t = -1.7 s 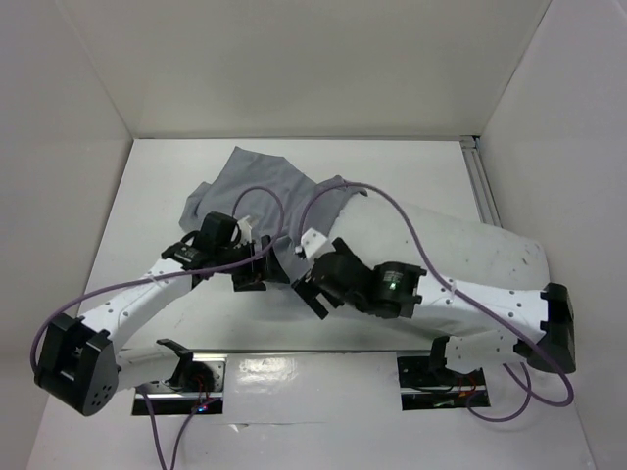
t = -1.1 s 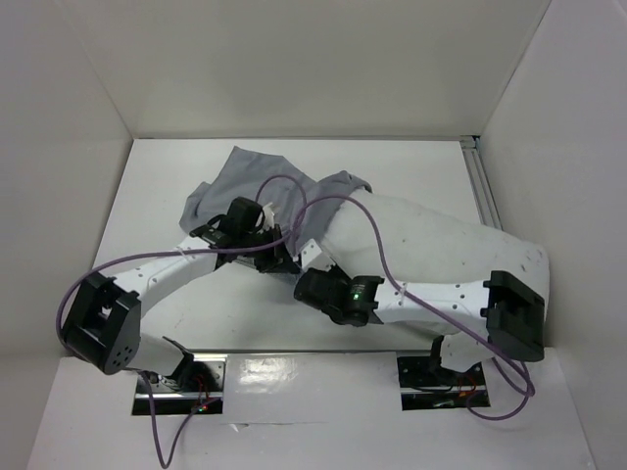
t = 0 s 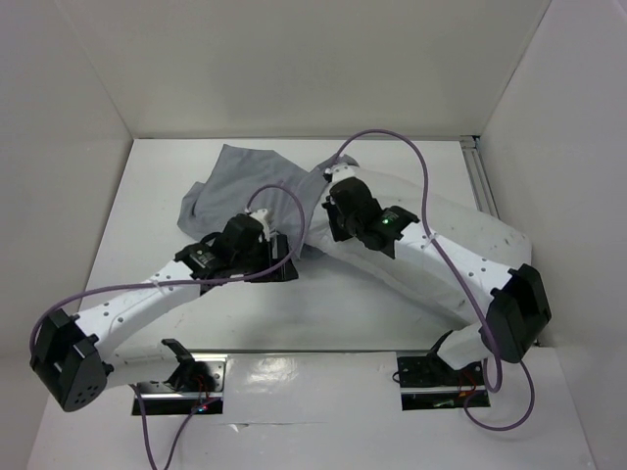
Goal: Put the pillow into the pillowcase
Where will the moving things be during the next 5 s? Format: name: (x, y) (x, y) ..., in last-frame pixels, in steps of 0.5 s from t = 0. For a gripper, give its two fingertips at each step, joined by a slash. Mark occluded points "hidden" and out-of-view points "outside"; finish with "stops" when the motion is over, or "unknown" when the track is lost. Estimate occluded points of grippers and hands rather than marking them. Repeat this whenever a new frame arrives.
white pillow: (417, 247) (417, 247) (417, 247) (416, 246) (412, 244) (407, 240) (399, 236) (397, 250) stops
grey pillowcase: (255, 202) (255, 202) (255, 202) (251, 200) (243, 199) (236, 201) (230, 211) (238, 221) stops
robot's left gripper: (274, 276)/(297, 275) (289, 279)/(308, 273) (299, 263)/(314, 257) (302, 253)/(302, 253) (296, 247)/(296, 247) (298, 253)/(298, 253) (297, 231)/(297, 231) (276, 235)/(276, 235) (270, 214)/(296, 208) (292, 202)/(292, 202) (315, 172)/(315, 172)
robot's right gripper: (335, 225)/(335, 225) (334, 223)/(334, 223) (334, 223)/(334, 223) (333, 222)/(333, 222) (332, 214)/(332, 214) (333, 196)/(333, 196) (311, 227)/(311, 227) (310, 260)/(310, 260) (308, 258)/(308, 258) (310, 260)/(310, 260) (308, 266)/(308, 266)

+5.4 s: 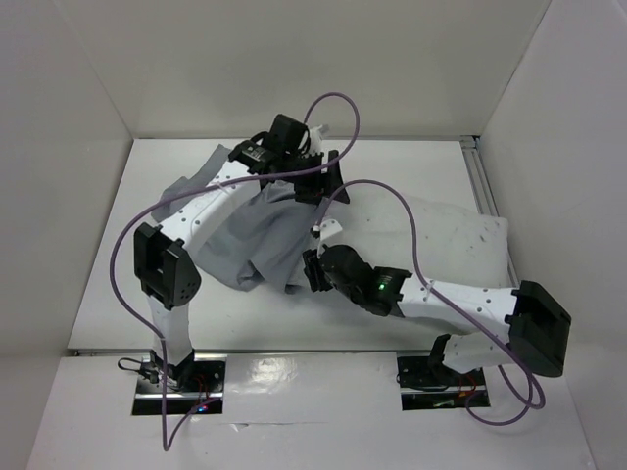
white pillow: (397, 257) (396, 251) (395, 248) (394, 246) (391, 245) (387, 247) (390, 252) (397, 254) (400, 250) stops
grey pillowcase: (245, 222) (238, 219) (238, 219) (238, 219) (238, 216) (240, 215) (251, 212) (265, 208) (266, 206) (263, 201) (263, 198)
robot's left gripper: (326, 203)/(348, 200) (299, 154)/(317, 153) (296, 158)/(316, 156) (311, 183)/(311, 183) (319, 163)/(319, 163) (318, 169)/(328, 168) (341, 161)/(341, 161) (365, 183)/(370, 182) (306, 145)/(327, 140) (276, 220)/(276, 220) (266, 281)/(288, 278)
robot's right gripper: (305, 270)/(319, 263) (320, 236)/(356, 227) (358, 170)/(392, 172) (344, 193)/(367, 192) (347, 197)/(347, 197) (341, 201)/(341, 201) (341, 202)/(341, 202) (358, 198)/(358, 198) (355, 179)/(387, 180) (325, 204)/(359, 195) (336, 236)/(369, 223)

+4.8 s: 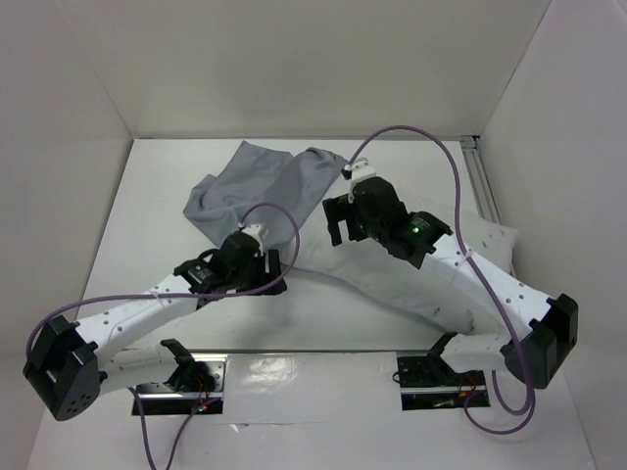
white pillow: (402, 249) (402, 249) (400, 240) (397, 216) (393, 204) (383, 210) (383, 210) (383, 210) (380, 207) (375, 206) (364, 209)
grey pillowcase: (263, 198) (263, 198) (261, 203) (255, 219) (247, 233) (243, 227) (237, 221) (237, 221) (238, 232) (239, 246) (241, 271)
robot's left gripper: (263, 285)/(286, 285) (272, 272)/(286, 269) (281, 260)/(281, 260) (320, 211)/(320, 211) (320, 255)/(324, 255) (311, 248)/(323, 249) (296, 293)/(318, 294) (287, 296)/(314, 294) (308, 274)/(308, 274) (346, 262)/(351, 262) (313, 209)/(315, 209)
robot's right gripper: (329, 228)/(363, 215) (343, 246)/(375, 233) (340, 255)/(370, 241) (356, 185)/(356, 185) (352, 213)/(352, 213) (347, 223)/(347, 223) (347, 223)/(347, 223) (346, 222)/(346, 222) (345, 220)/(345, 220) (338, 210)/(338, 210) (343, 234)/(343, 234)

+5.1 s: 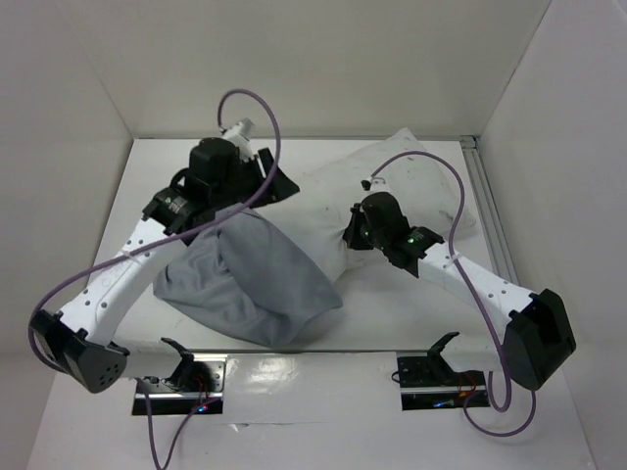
white pillow: (362, 210) (362, 210) (365, 209) (370, 213) (372, 249) (371, 249) (368, 250) (366, 250) (367, 249) (369, 232) (371, 215)
grey pillowcase: (242, 275) (240, 272) (239, 264) (236, 243) (227, 218) (225, 216) (215, 208) (215, 208) (215, 208) (226, 218) (237, 227)
robot's left gripper: (283, 193)/(300, 188) (230, 211)/(250, 199) (243, 207)/(243, 207) (302, 158)/(302, 158) (319, 164)/(331, 162) (267, 149)/(276, 148) (253, 280)/(273, 276) (252, 269)/(268, 264) (261, 255)/(263, 254) (280, 262)/(280, 262) (307, 206)/(307, 206)
robot's right gripper: (344, 235)/(344, 235) (344, 236)/(344, 236) (344, 235)/(344, 235) (337, 227)/(337, 227) (324, 240)/(324, 240) (314, 236)/(314, 236) (308, 227)/(308, 227) (305, 225)/(305, 225) (307, 223)/(307, 223) (304, 221)/(304, 221) (316, 182)/(316, 182)

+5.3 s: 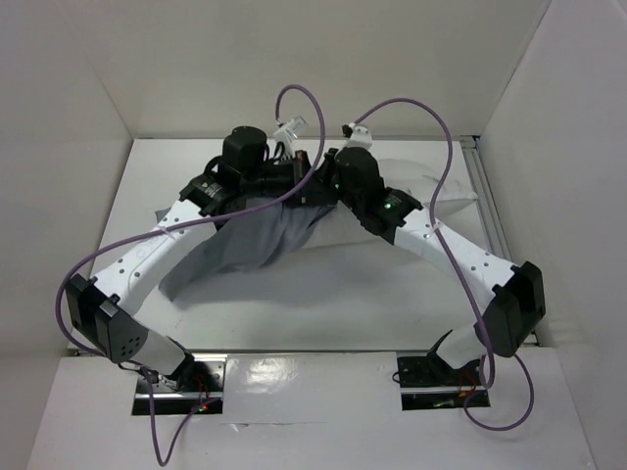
white pillow: (372, 204) (376, 210) (380, 214) (371, 204) (374, 208) (376, 217) (369, 208) (367, 185) (369, 177) (371, 178) (375, 178)
grey pillowcase: (244, 233) (240, 259) (237, 264) (243, 256) (239, 244) (232, 232) (232, 213) (242, 188) (250, 179) (253, 177) (256, 171)
robot's left gripper: (336, 198)/(336, 198) (320, 204)/(320, 204) (313, 211)/(313, 211) (315, 196)/(315, 196) (310, 170)/(310, 170) (292, 181)/(292, 181) (314, 164)/(337, 163) (207, 112)/(232, 107) (202, 236)/(229, 222) (199, 242)/(221, 225) (194, 193)/(194, 193)
robot's right gripper: (311, 176)/(311, 176) (312, 194)/(325, 195) (360, 189)/(400, 194) (406, 194)/(438, 206) (399, 186)/(399, 186) (424, 202)/(424, 202) (399, 169)/(420, 185) (397, 127)/(428, 141) (315, 189)/(346, 186) (318, 184)/(350, 180) (335, 190)/(335, 190)

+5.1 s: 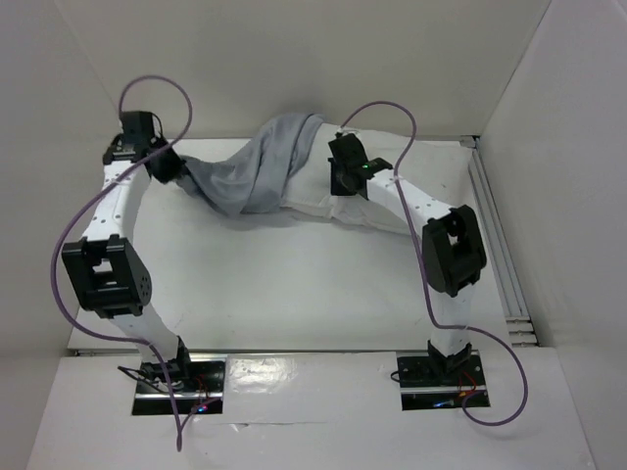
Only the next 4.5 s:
white pillow: (375, 178) (379, 203) (378, 205) (378, 205) (377, 204) (371, 202) (365, 202) (362, 203) (359, 201) (371, 230)
grey pillowcase: (257, 170) (238, 187) (233, 204) (233, 205) (234, 206) (235, 214) (236, 218) (235, 216) (234, 215) (241, 226)
robot's left gripper: (186, 171)/(186, 171) (163, 108)/(174, 100) (197, 137)/(198, 136) (282, 227)/(304, 227) (290, 222)/(290, 222) (340, 216)/(346, 214) (305, 211)/(305, 211) (258, 262)/(286, 260) (266, 263)/(266, 263) (263, 205)/(263, 205)
robot's right gripper: (340, 190)/(340, 190) (348, 215)/(348, 215) (345, 219)/(345, 219) (345, 221)/(345, 221) (345, 222)/(345, 222) (333, 216)/(333, 216) (322, 206)/(345, 211) (385, 198)/(419, 207) (393, 223)/(393, 223) (423, 193)/(423, 193)

